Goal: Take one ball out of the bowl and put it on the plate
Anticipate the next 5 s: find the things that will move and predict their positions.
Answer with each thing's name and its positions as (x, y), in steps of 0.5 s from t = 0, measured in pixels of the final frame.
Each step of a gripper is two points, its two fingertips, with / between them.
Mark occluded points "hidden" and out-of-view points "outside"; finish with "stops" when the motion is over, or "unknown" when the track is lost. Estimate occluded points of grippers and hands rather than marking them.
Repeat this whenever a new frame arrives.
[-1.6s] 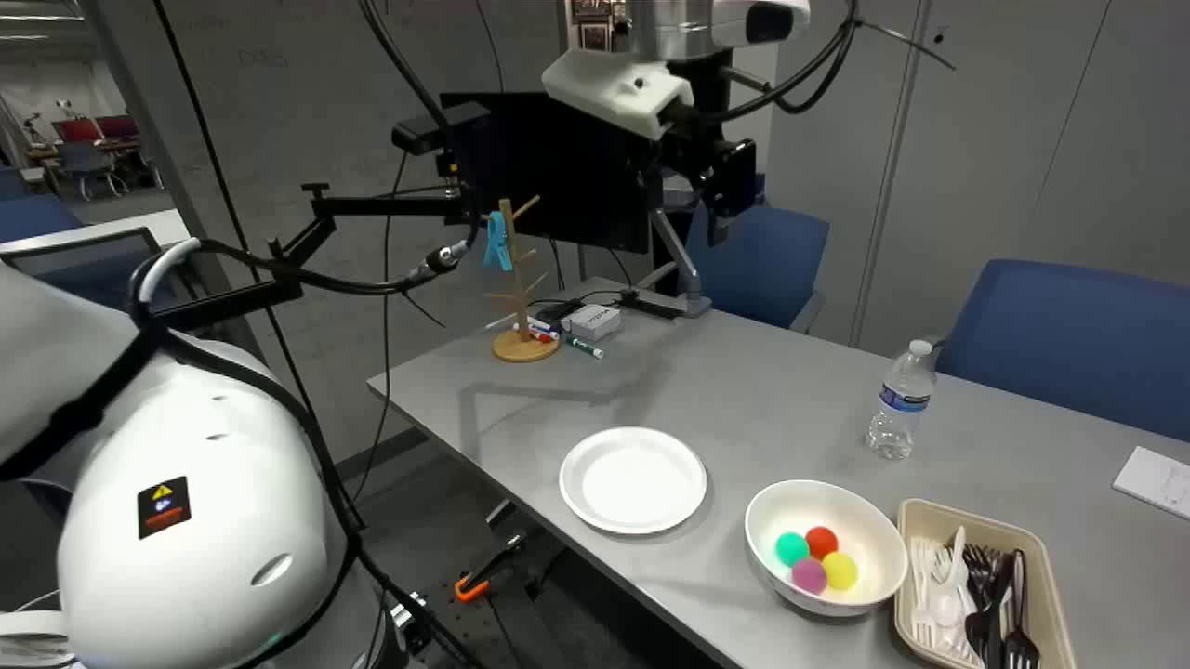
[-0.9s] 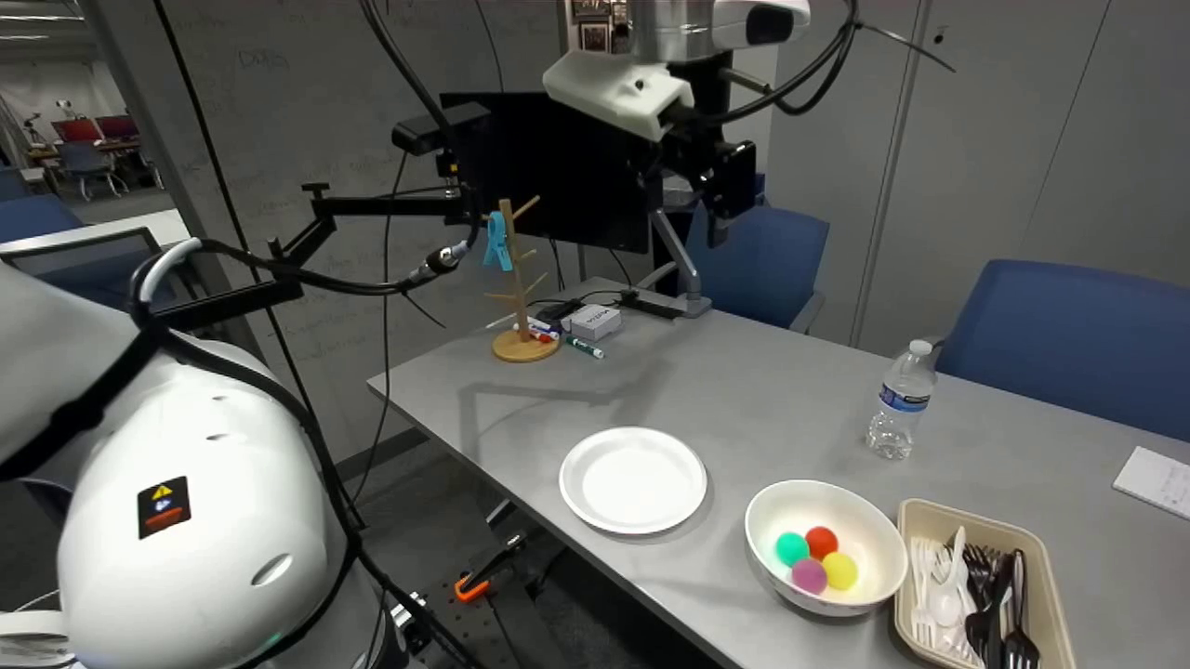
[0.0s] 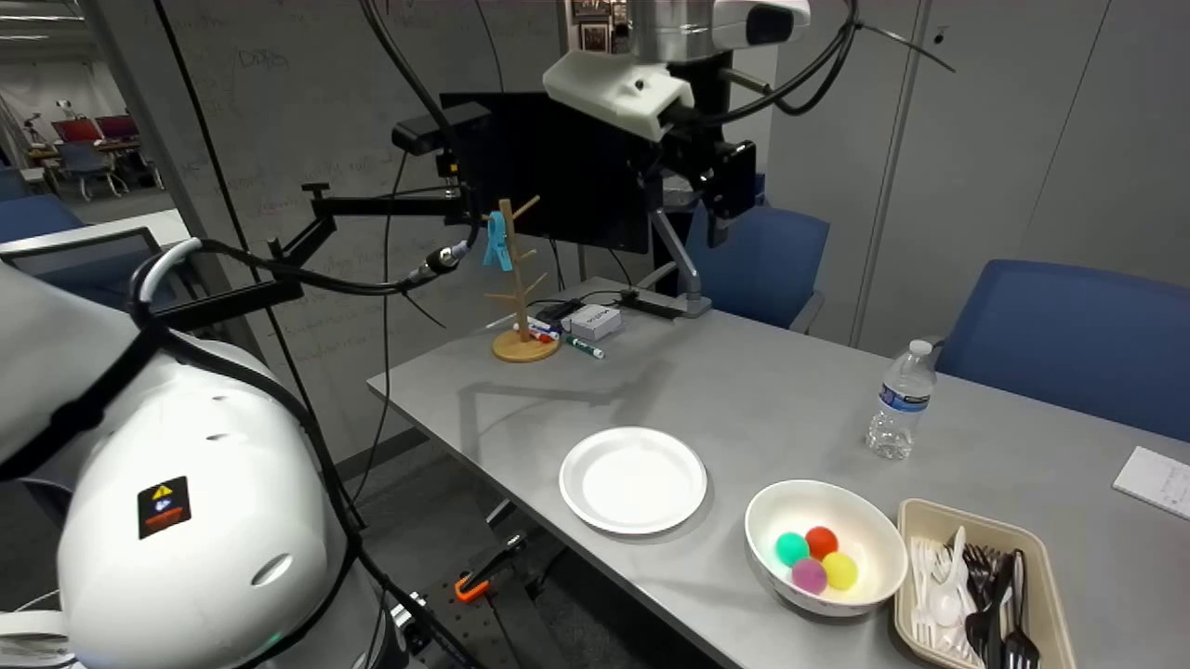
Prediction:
gripper: (718, 243)/(660, 212) (718, 243)/(660, 212) (718, 243)/(660, 212) (718, 243)/(660, 212) (718, 243)/(660, 212) (742, 259)/(679, 232) (841, 271)/(759, 256) (841, 274)/(759, 259) (882, 351)/(800, 322) (952, 416)/(864, 374) (956, 439)/(871, 392)

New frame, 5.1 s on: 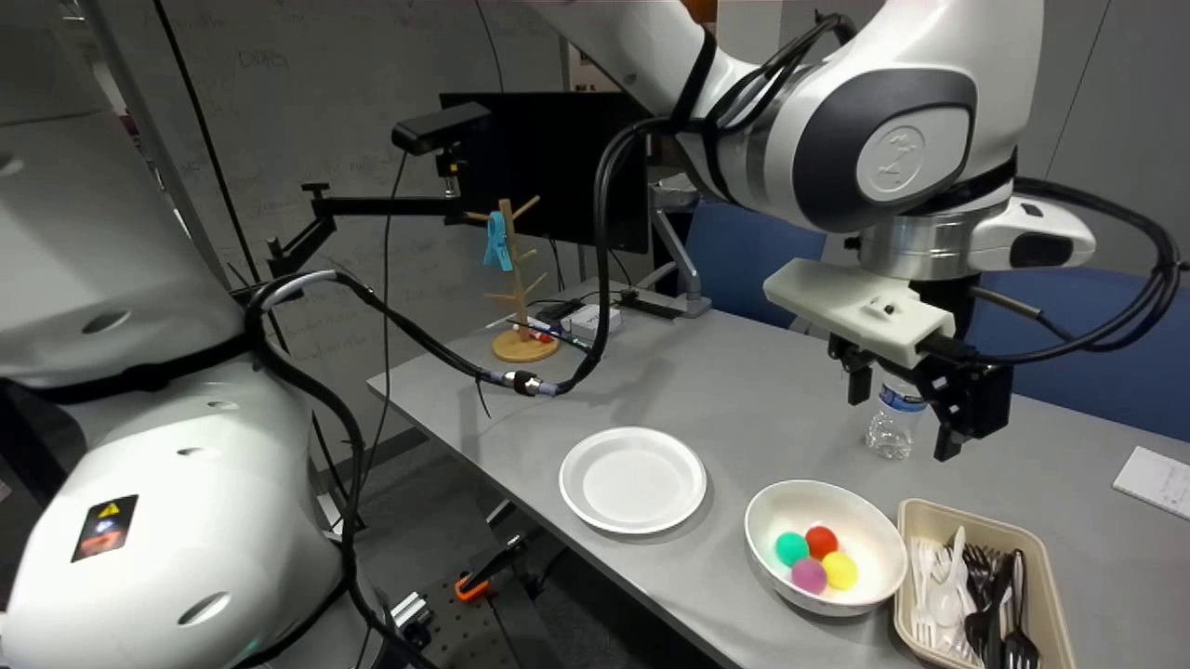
red ball: (820, 543) (820, 543) (820, 543) (820, 543) (820, 543) (820, 543) (820, 543) (820, 543) (807, 519) (788, 484) (769, 448)
gripper: (946, 454)/(864, 405) (944, 459)/(862, 409) (892, 525)/(822, 469) (845, 554)/(788, 494) (848, 552)/(792, 494) (849, 553)/(792, 497) (862, 570)/(802, 519) (864, 570)/(804, 519) (862, 571)/(802, 520) (851, 573)/(792, 524) (831, 569)/(802, 544)

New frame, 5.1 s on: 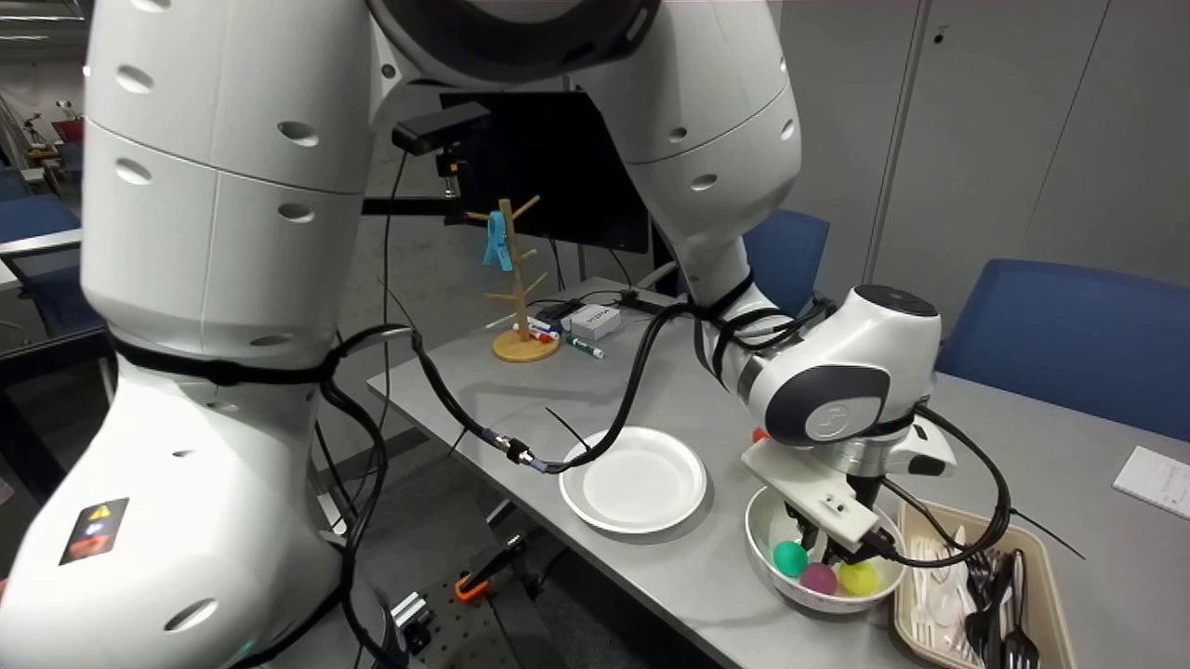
purple ball: (818, 582) (803, 572) (799, 564) (812, 574) (837, 570) (808, 570) (823, 568) (831, 571) (832, 575) (824, 569) (822, 567)
red ball: (764, 439) (689, 372) (655, 326) (620, 308) hidden hidden hidden hidden hidden hidden hidden
green ball: (788, 557) (795, 542) (788, 526) (781, 510) (777, 509) (772, 511) (770, 512) (770, 516) (771, 521) (779, 534) (784, 536)
yellow ball: (857, 578) (842, 571) (846, 583) (856, 578) (825, 553) (805, 546) (803, 546) (804, 549) (808, 549) (818, 544) (820, 541)
gripper: (826, 567)/(806, 550) (817, 561)/(816, 560) (832, 570)/(802, 546) (857, 569)/(802, 530) (862, 574)/(795, 529) (857, 577)/(790, 532) (856, 578)/(789, 534) (855, 586)/(788, 541) (855, 586)/(790, 542) (836, 584)/(801, 560) (833, 583)/(803, 562)

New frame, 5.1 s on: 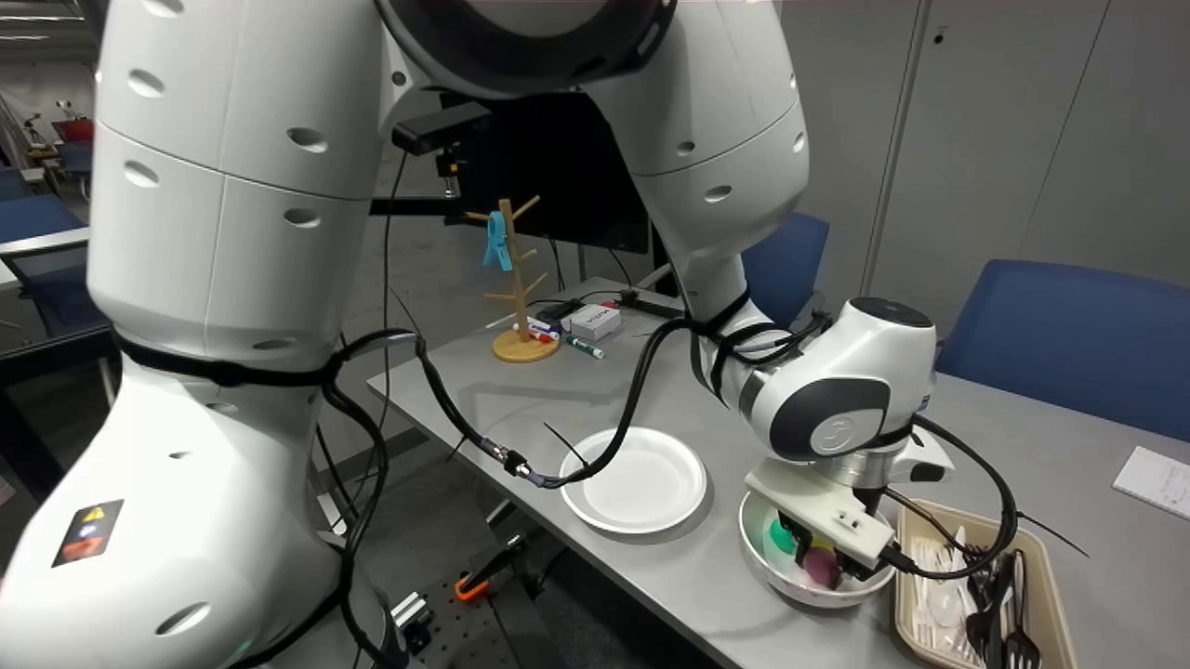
purple ball: (822, 567) (815, 560) (792, 512) (747, 465) (709, 466) (676, 469) (665, 483) (646, 486) stops
green ball: (785, 535) (788, 535) (803, 552) (790, 543) stops
yellow ball: (820, 541) (819, 541) (833, 572) (824, 558) (829, 562) stops
gripper: (833, 583)/(803, 562) (828, 577)/(798, 556) (808, 531)/(778, 512) (760, 481)/(731, 467) (711, 480)/(684, 467) (687, 483)/(662, 470) (679, 495)/(654, 482) (693, 497)/(641, 471) (699, 482)/(645, 455) (723, 468)/(665, 442) (763, 449)/(700, 423)

